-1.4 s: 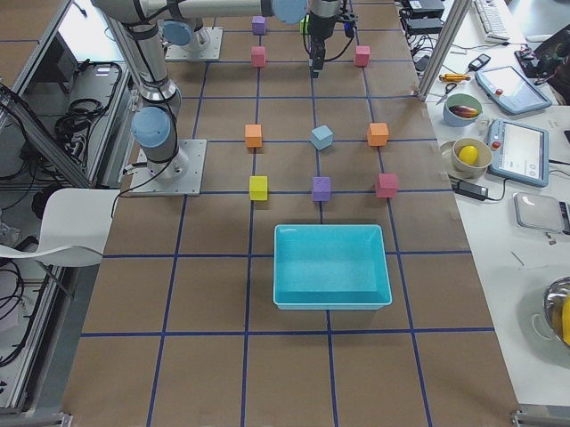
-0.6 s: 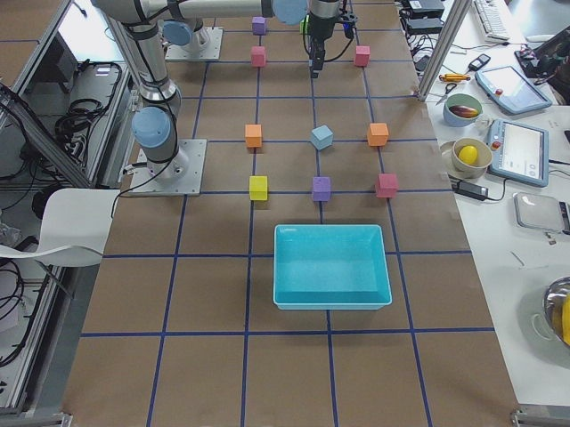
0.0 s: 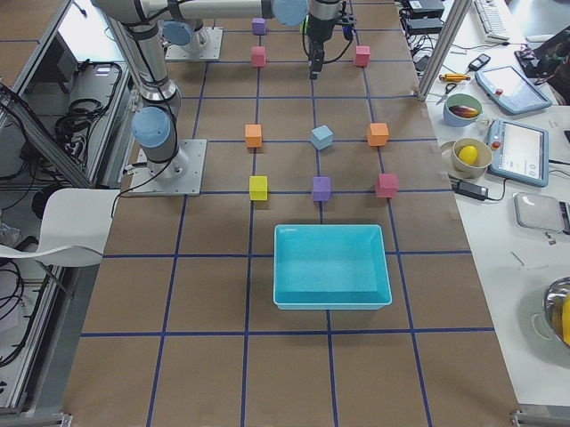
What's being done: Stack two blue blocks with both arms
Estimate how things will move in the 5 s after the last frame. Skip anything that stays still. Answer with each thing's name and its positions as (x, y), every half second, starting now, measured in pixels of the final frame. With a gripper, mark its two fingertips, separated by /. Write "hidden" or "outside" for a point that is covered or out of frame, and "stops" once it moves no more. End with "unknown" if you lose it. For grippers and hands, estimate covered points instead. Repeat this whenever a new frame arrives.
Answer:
light blue block: (322, 137) (322, 137) (322, 137) (322, 137) (322, 137) (322, 137) (322, 137) (323, 136) (326, 131) (330, 127) (334, 115)
left gripper: (313, 79)/(313, 70) (315, 82)/(315, 73) (317, 86)/(316, 76) (319, 92)/(317, 83) (322, 111)/(317, 103) (325, 130)/(317, 123) (326, 138)/(318, 131) (328, 138)/(319, 131) (331, 134)/(323, 127) (334, 131)/(327, 123) (338, 119)/(332, 112)

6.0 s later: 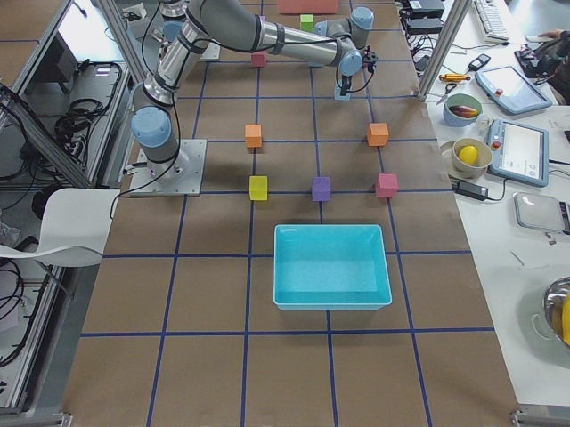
light blue block: (315, 56) (315, 56) (315, 56) (315, 56) (315, 56) (316, 56) (318, 55) (319, 54) (331, 53) (346, 59) (346, 77)
left gripper: (344, 94)/(343, 85) (343, 96)/(342, 87) (343, 97)/(342, 88) (344, 96)/(343, 87) (346, 95)/(344, 86) (343, 92)/(341, 83) (336, 87)/(335, 78) (329, 82)/(328, 73) (320, 79)/(320, 70) (313, 78)/(313, 70) (312, 77)/(312, 68)
right gripper: outside outside outside outside (327, 29)/(326, 21) (326, 35)/(325, 26) (325, 44)/(324, 35) (323, 53)/(322, 44) (334, 59)/(333, 49) (348, 67)/(347, 57) (348, 85)/(347, 74)

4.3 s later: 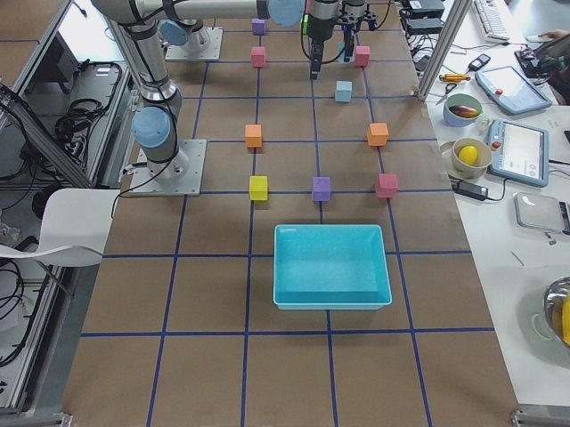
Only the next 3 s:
light blue block: (346, 52) (346, 70) (345, 78) stops
right gripper: (347, 61)/(346, 50) (348, 78)/(347, 67) (347, 87)/(347, 74) (346, 90)/(346, 76) outside outside outside

